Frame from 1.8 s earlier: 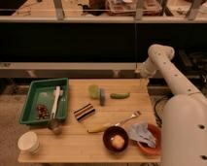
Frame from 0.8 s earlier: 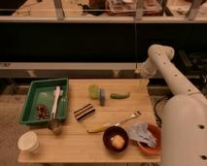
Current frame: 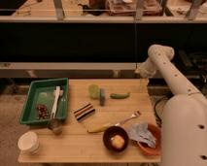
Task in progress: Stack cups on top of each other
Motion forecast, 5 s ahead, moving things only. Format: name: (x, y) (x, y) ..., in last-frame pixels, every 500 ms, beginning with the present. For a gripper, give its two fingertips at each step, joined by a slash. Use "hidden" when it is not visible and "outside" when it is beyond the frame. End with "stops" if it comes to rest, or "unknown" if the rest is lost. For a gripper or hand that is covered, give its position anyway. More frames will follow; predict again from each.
green plastic cup: (94, 92) (94, 92) (94, 92) (94, 92) (94, 92) (94, 92) (94, 92) (94, 92) (94, 92) (94, 90) (94, 87)
robot's right gripper: (140, 89)/(136, 73) (138, 87)/(133, 70) (120, 80)/(115, 63) (103, 77)/(97, 61) (99, 82)/(93, 66) (97, 85)/(91, 69) (95, 87)/(89, 72) (94, 89)/(88, 73) (92, 90)/(86, 75) (92, 89)/(88, 81) (91, 84)/(90, 82)

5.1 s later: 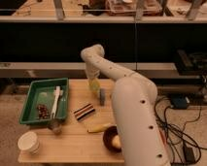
green plastic cup: (94, 86) (95, 85) (95, 84) (82, 91) (59, 106) (41, 120) (46, 118) (49, 117) (51, 117) (52, 119) (53, 121)
robot's right gripper: (90, 83)/(90, 82) (92, 80)/(91, 80) (91, 81)/(90, 80) (76, 88)/(75, 87) (52, 103)/(51, 102) (28, 122)/(27, 122) (33, 120)/(32, 120) (40, 116)/(38, 116) (49, 118)/(34, 114) (53, 118)/(31, 113) (53, 118)/(31, 113)

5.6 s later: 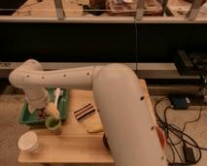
green plastic cup: (54, 124) (54, 124) (54, 124) (54, 124) (54, 125) (56, 125) (55, 124) (47, 117) (30, 118) (21, 125) (23, 128)
clear gray cup: (55, 127) (55, 127) (55, 127) (55, 127) (56, 127) (57, 128) (57, 127) (49, 121) (31, 123) (22, 131) (24, 133)
robot's right gripper: (55, 118)/(32, 113) (71, 122)/(47, 116) (74, 123)/(50, 116) (74, 126)/(50, 120) (71, 128)/(48, 124) (66, 130)/(56, 129) (63, 129)/(58, 129) (58, 121)/(52, 120) (41, 121)/(34, 120) (29, 130)/(22, 131) (32, 130)/(25, 132)

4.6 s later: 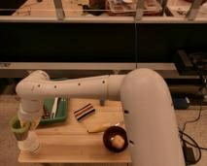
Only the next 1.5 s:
green plastic cup: (20, 127) (22, 128) (24, 133) (27, 137)
clear gray cup: (21, 132) (24, 134) (26, 137) (29, 140)
white paper cup: (29, 143) (29, 143) (31, 142) (35, 140)
robot's right gripper: (29, 130)/(22, 131) (33, 131)/(23, 133) (42, 130)/(13, 138) (43, 131)/(13, 141)

